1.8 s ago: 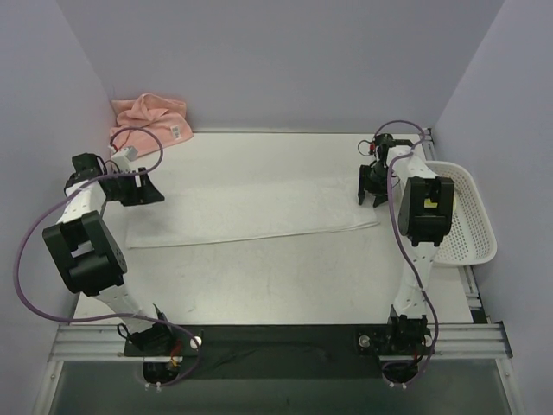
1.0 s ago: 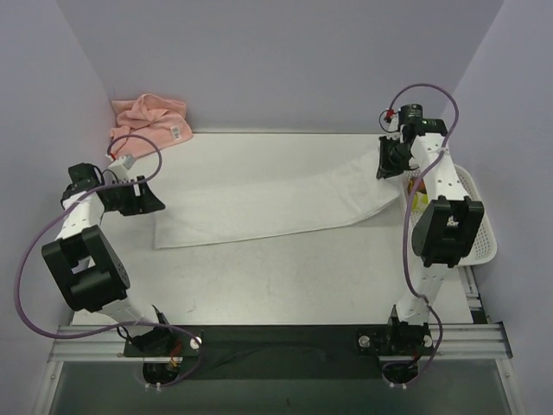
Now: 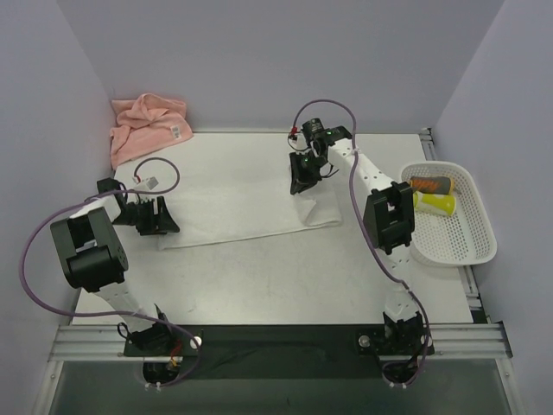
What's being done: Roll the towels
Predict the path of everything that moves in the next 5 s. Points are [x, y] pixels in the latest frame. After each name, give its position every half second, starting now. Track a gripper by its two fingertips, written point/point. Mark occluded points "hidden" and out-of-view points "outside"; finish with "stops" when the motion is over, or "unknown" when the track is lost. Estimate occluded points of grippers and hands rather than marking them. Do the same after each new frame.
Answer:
white towel: [249, 211] [249, 211] [249, 211] [249, 211] [250, 213] [258, 212] [268, 215] [271, 210] stops
robot's left gripper: [165, 232]/[179, 229] [165, 232]/[179, 229] [166, 231]/[180, 228] [173, 226]/[182, 226] [180, 230]/[187, 229] [207, 170]/[219, 171] [217, 209]/[228, 210] [240, 191]/[251, 192] [214, 186]/[228, 193] [225, 231]/[229, 254] [249, 268]/[240, 290]
robot's right gripper: [293, 194]/[294, 194] [290, 196]/[291, 196] [278, 201]/[288, 201] [319, 174]/[323, 175] [320, 209]/[321, 209] [297, 244]/[298, 243] [318, 231]/[320, 231] [305, 263]/[306, 263] [315, 232]/[317, 232] [283, 227]/[284, 228] [289, 237]/[290, 237]

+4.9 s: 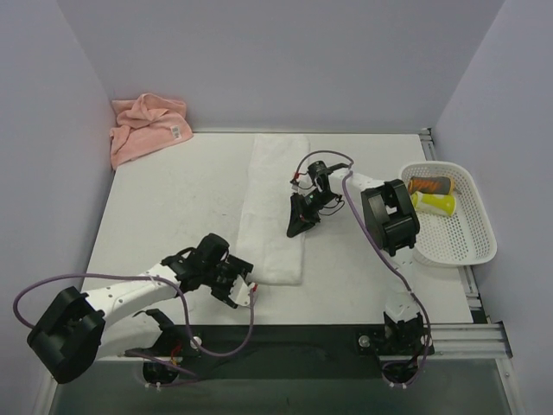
robot's left gripper: [247, 269]/[238, 292] [251, 277]/[250, 278] [253, 281]/[253, 282] [256, 286]/[256, 286] [257, 249]/[257, 249] [253, 244]/[253, 244] [255, 241]/[255, 242] [247, 236]/[251, 238] [213, 217]/[220, 226] [255, 243]/[252, 272] [254, 252]/[254, 257]
robot's right gripper: [289, 237]/[290, 237] [291, 234]/[292, 234] [291, 264]/[293, 264] [285, 218]/[289, 218] [280, 238]/[282, 237] [281, 235]/[286, 233] [297, 206]/[301, 208] [283, 244]/[285, 246] stops

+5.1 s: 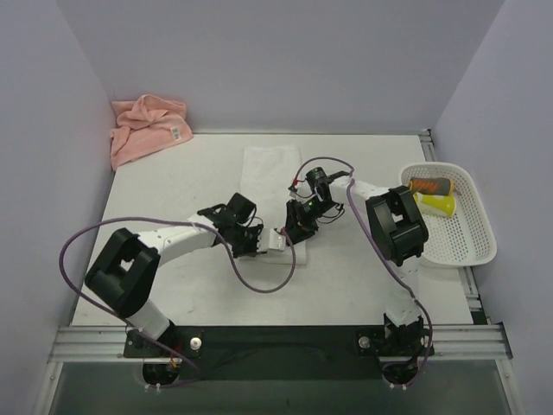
white towel: [272, 207] [272, 203] [269, 203] [269, 203] [260, 207] [265, 214] [269, 218] [272, 216] [277, 214] [279, 210] [277, 208]
robot's left gripper: [255, 249]/[254, 255] [255, 248]/[256, 251] [256, 249]/[257, 251] [254, 249]/[255, 250] [250, 252]/[251, 252] [234, 241]/[235, 241] [218, 228]/[223, 244] [244, 245]/[241, 267] [253, 249]/[250, 259] [259, 243]/[258, 248] [258, 250]/[258, 253]
robot's right gripper: [285, 242]/[289, 244] [326, 207]/[336, 201] [298, 259]/[302, 238] [289, 252]/[290, 242] [285, 248]/[286, 246] [281, 262]/[282, 261] [282, 265]/[283, 264] [283, 261]/[284, 262] [283, 257]/[284, 258] [296, 234]/[300, 234] [328, 241]/[336, 234]

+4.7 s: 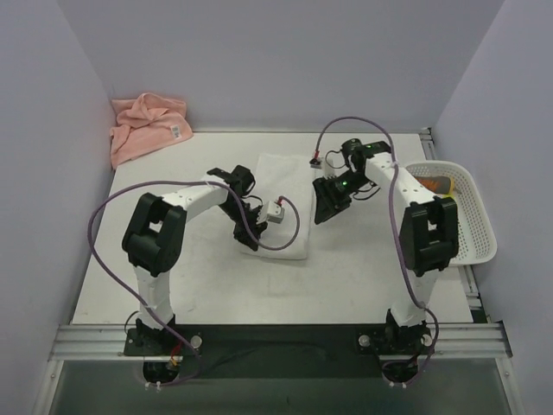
white towel: [280, 207] [275, 209] [271, 209] [262, 210] [258, 220] [262, 234] [265, 235] [267, 231] [268, 227] stops
robot's left gripper: [258, 247]/[257, 251] [258, 250]/[259, 251] [257, 249]/[258, 249] [250, 248]/[251, 248] [224, 234]/[226, 232] [198, 216]/[207, 231] [246, 251]/[241, 281] [250, 255]/[248, 265] [249, 252]/[249, 260] [251, 246]/[252, 247] [251, 245]/[253, 247]
robot's right gripper: [316, 224]/[320, 222] [318, 256]/[325, 240] [282, 258]/[283, 235] [279, 247]/[279, 245] [272, 258]/[272, 255] [271, 267]/[272, 266] [273, 265]/[275, 265] [276, 260]/[278, 260] [311, 203]/[317, 199] [309, 245]/[317, 231] [283, 252]/[283, 229]

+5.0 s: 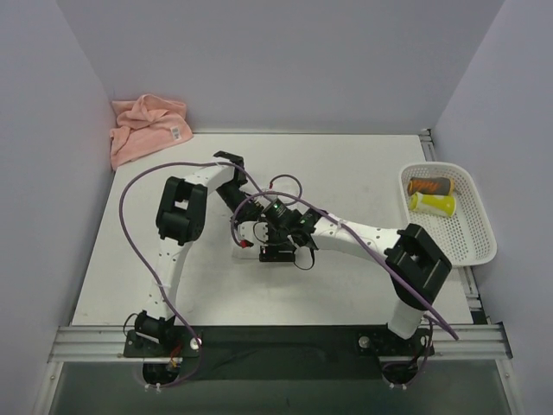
white towel: [266, 226] [261, 230] [260, 238] [264, 248] [266, 254] [267, 254] [268, 252] [268, 248] stops
robot's left gripper: [251, 245]/[253, 246] [243, 248]/[246, 250] [187, 200]/[197, 212] [211, 211]/[221, 240] [247, 250]/[240, 280] [248, 260]/[245, 271] [251, 255]/[250, 262] [253, 249]/[254, 251] [253, 249]/[254, 250] [235, 233]/[237, 236] [211, 239]/[221, 242]
robot's right gripper: [282, 251]/[282, 229] [277, 246]/[277, 243] [274, 258]/[274, 255] [274, 269]/[275, 269] [274, 267]/[275, 267] [279, 247]/[284, 246] [312, 214]/[319, 208] [301, 255]/[307, 229] [282, 259]/[280, 242] [275, 250]/[275, 245] [275, 247]/[276, 245]

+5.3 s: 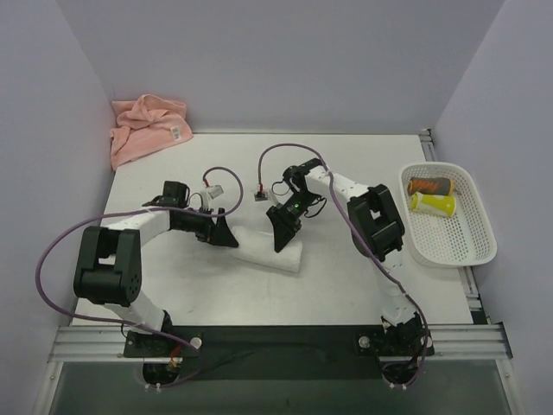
white towel: [267, 249] [266, 250] [267, 246] [267, 242] [268, 239] [275, 237] [303, 229] [376, 203] [433, 215] [446, 212] [440, 221]
robot's left gripper: [226, 239]/[238, 243] [242, 238]/[246, 237] [241, 237]/[246, 234] [241, 237]/[246, 233] [242, 236]/[247, 230] [241, 234]/[247, 226] [216, 227]/[231, 214] [221, 226]/[237, 217] stops
robot's right gripper: [277, 251]/[278, 249] [277, 250]/[279, 248] [291, 237]/[302, 219] [276, 259]/[279, 231] [276, 251]/[277, 225] [276, 236]/[276, 230] [299, 237]/[301, 228] [390, 213]/[395, 202] [442, 230]/[446, 220] [458, 220]/[463, 210] [452, 230]/[454, 220]

